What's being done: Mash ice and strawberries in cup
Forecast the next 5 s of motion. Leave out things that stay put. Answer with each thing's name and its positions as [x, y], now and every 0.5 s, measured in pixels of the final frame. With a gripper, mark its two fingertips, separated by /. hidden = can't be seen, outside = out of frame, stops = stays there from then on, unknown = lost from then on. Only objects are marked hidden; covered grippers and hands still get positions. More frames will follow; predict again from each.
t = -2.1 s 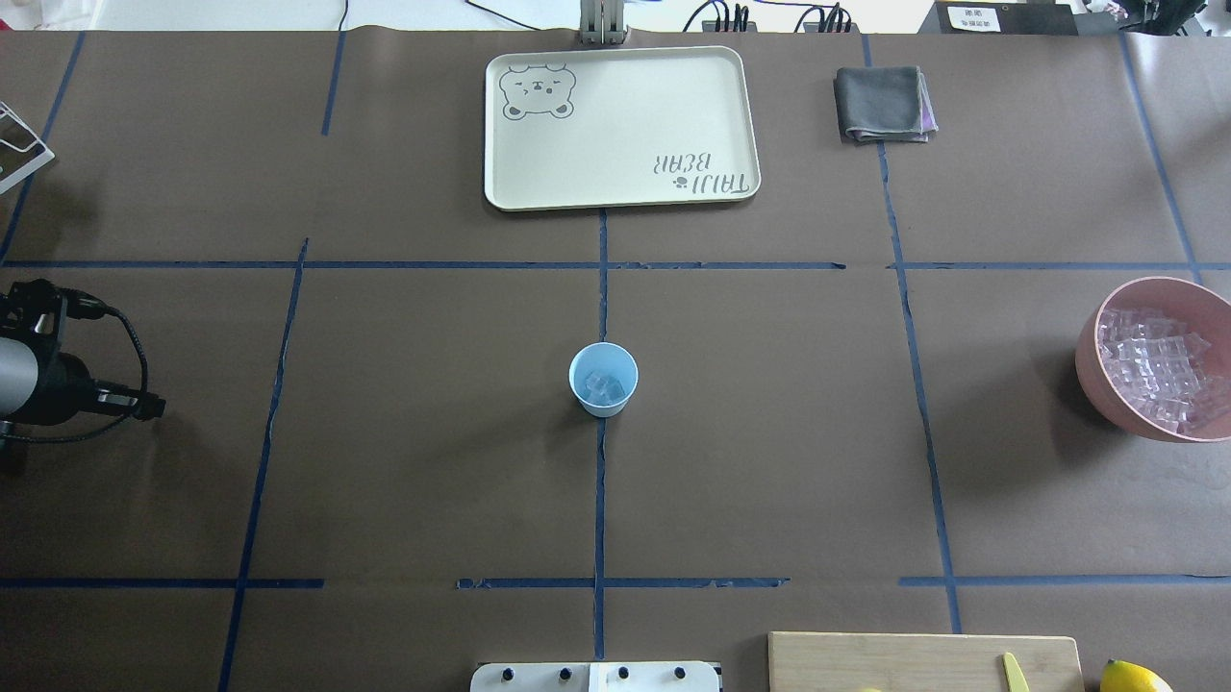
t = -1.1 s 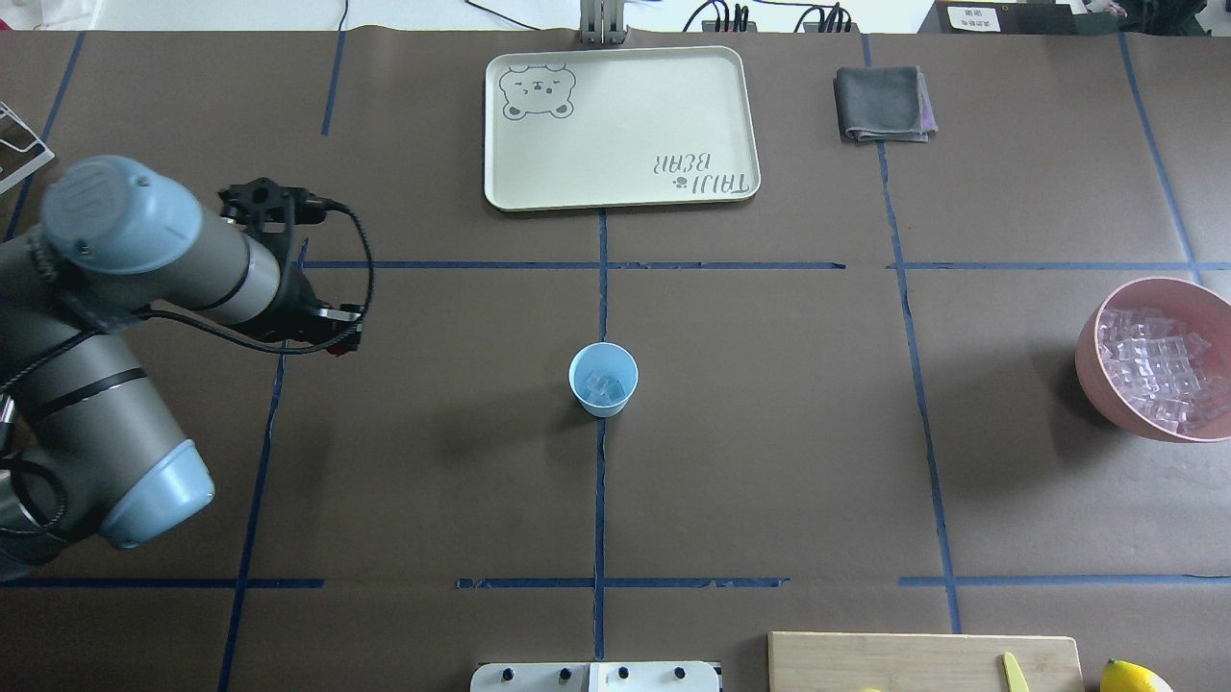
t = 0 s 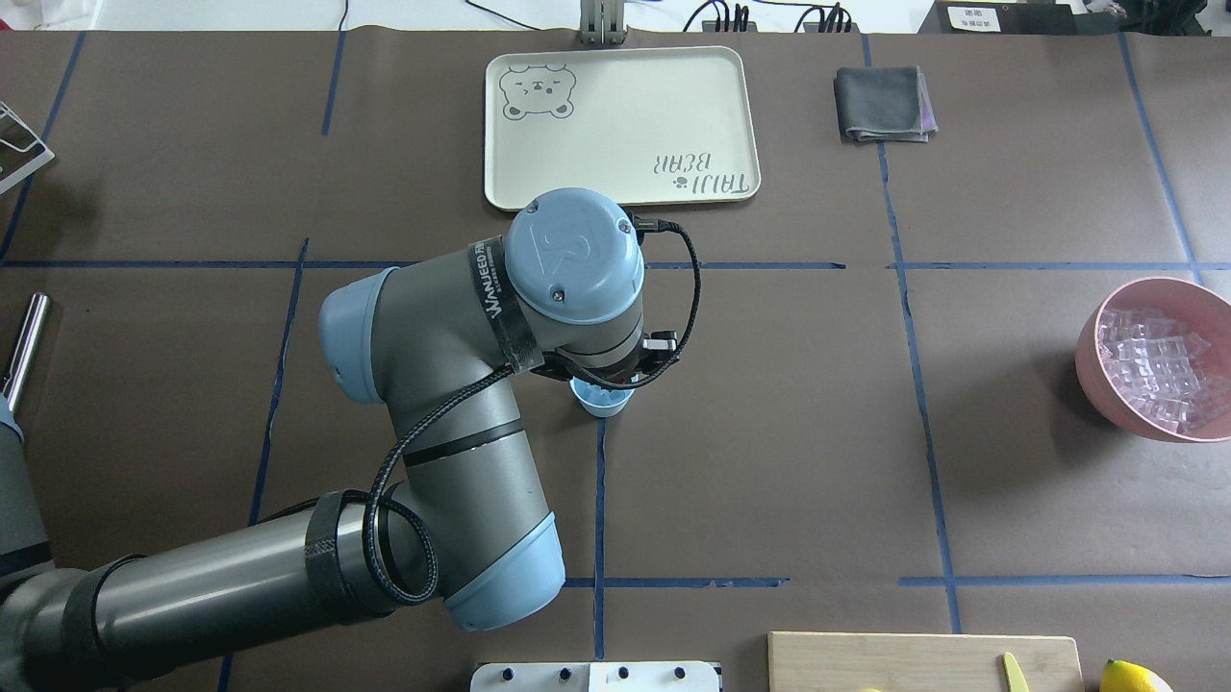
robot's left gripper: [598, 376]/[627, 374] [587, 374]/[636, 371] [555, 355]/[638, 351] [365, 298]/[451, 310] [67, 221]/[148, 248] outside outside outside/[20, 315] [5, 332]/[67, 337] [20, 332]/[79, 339] [39, 334]/[75, 338]

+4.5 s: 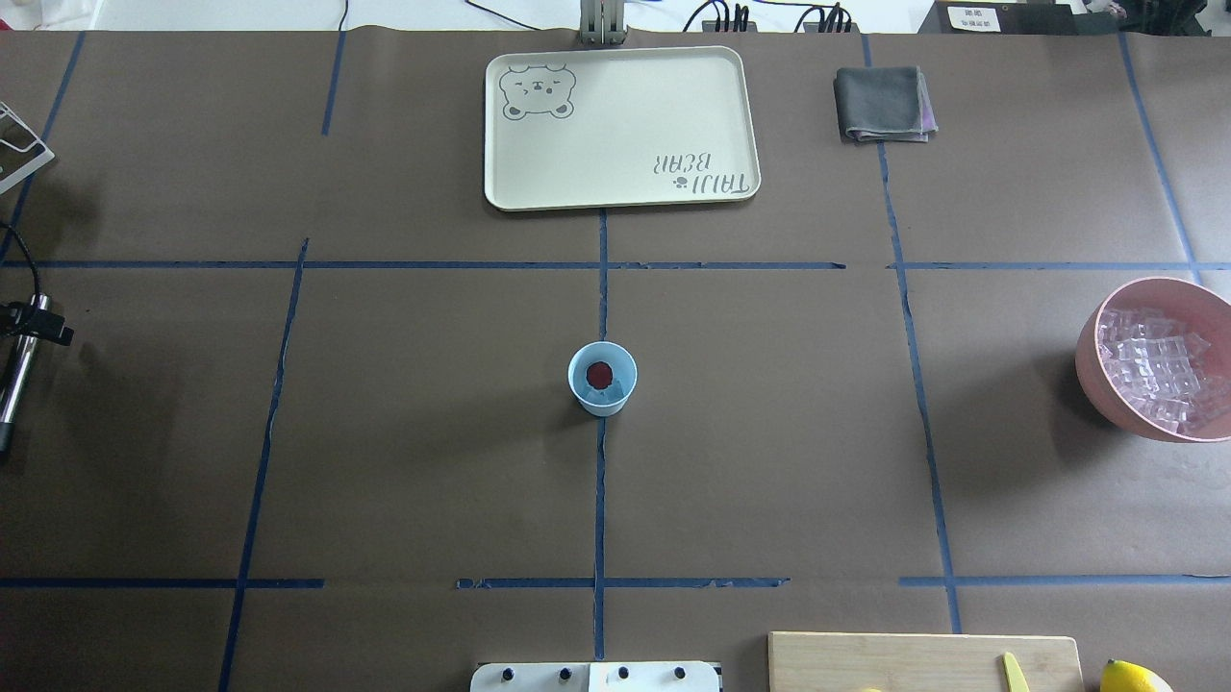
steel muddler with black tip: [19, 371] [23, 371] [34, 364] [91, 293] [180, 223] [326, 223] [447, 242] [566, 262] [601, 293] [608, 328] [610, 338]
robot's left gripper: [19, 332]/[79, 339] [36, 334]/[77, 338] [60, 326]/[79, 328] [122, 257]/[138, 264] [204, 178]/[218, 190] [368, 180]/[380, 193] [526, 214]/[539, 232] [600, 219]/[611, 243] [613, 248]/[623, 271] [625, 289]/[635, 313] [626, 297]/[636, 319]

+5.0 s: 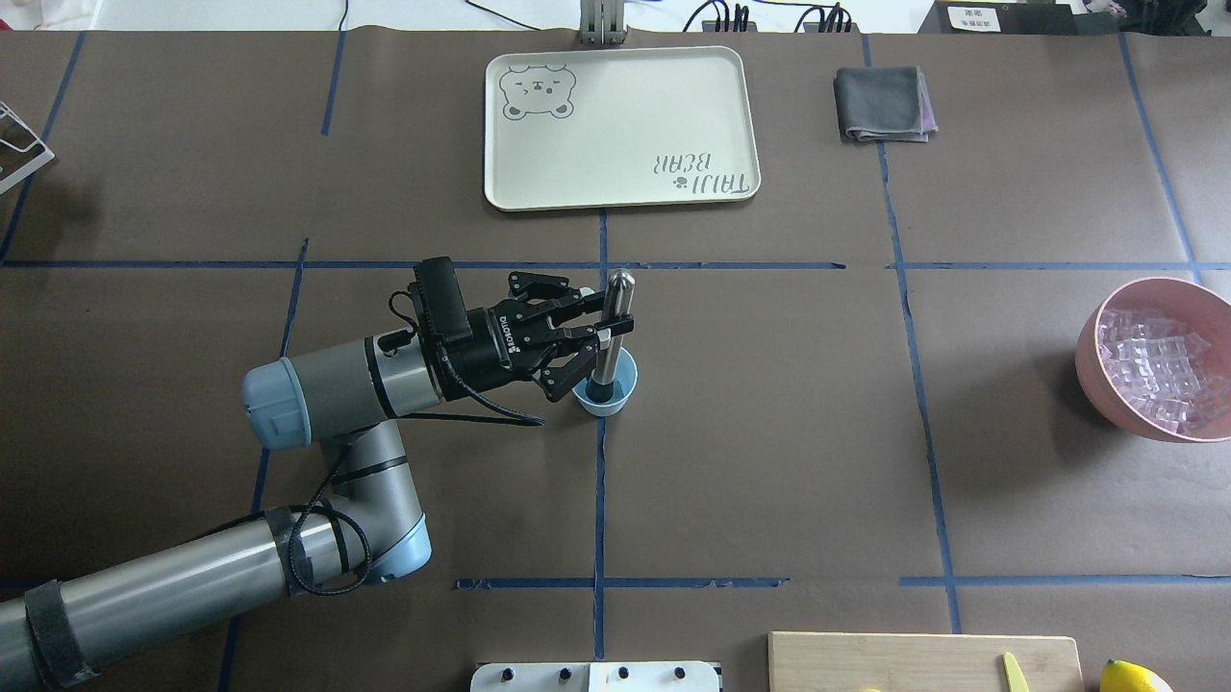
steel muddler with black tip: [610, 338] [610, 328] [611, 286] [630, 247] [576, 255] [434, 270] [289, 280] [166, 311] [43, 341] [15, 363] [10, 382]
robot's left gripper: [626, 297]/[636, 319] [625, 291]/[635, 314] [626, 244]/[638, 266] [652, 193]/[670, 216] [596, 210]/[615, 234] [482, 230]/[499, 252] [303, 215]/[324, 230] [115, 247]/[141, 253] [55, 298]/[79, 301] [35, 329]/[57, 332] [16, 343]/[47, 347]

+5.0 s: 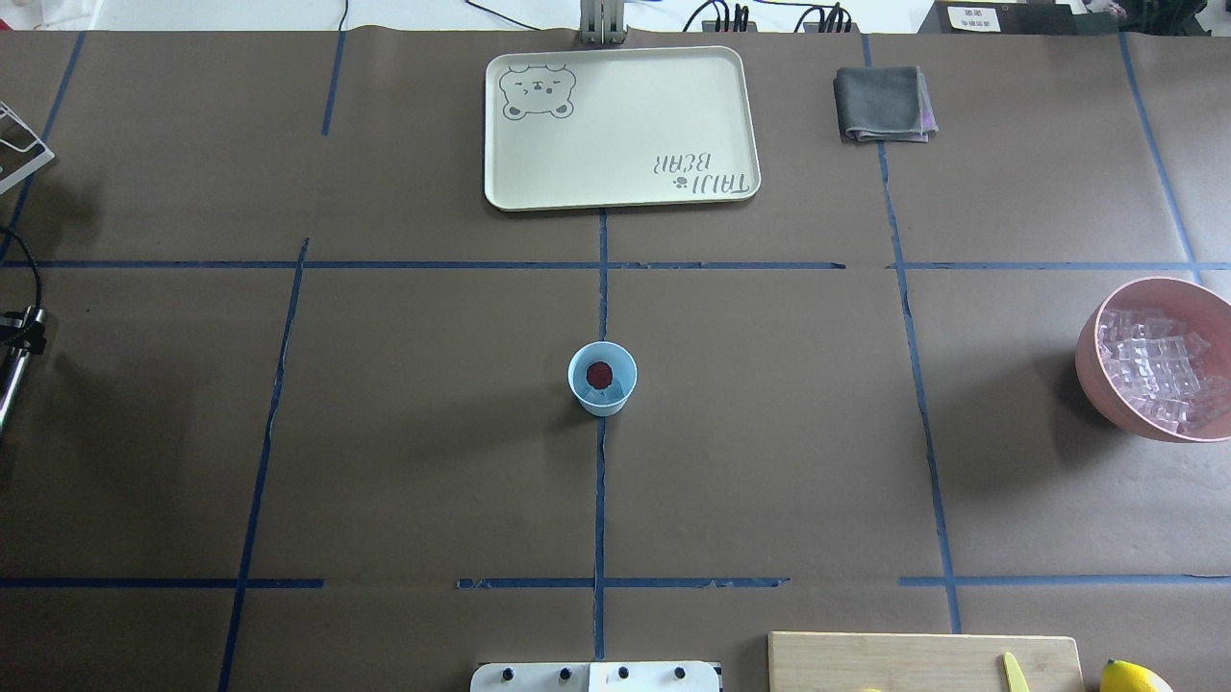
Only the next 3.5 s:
robot's left gripper: [14, 343]/[48, 347] outside/[60, 342] outside outside outside outside outside outside

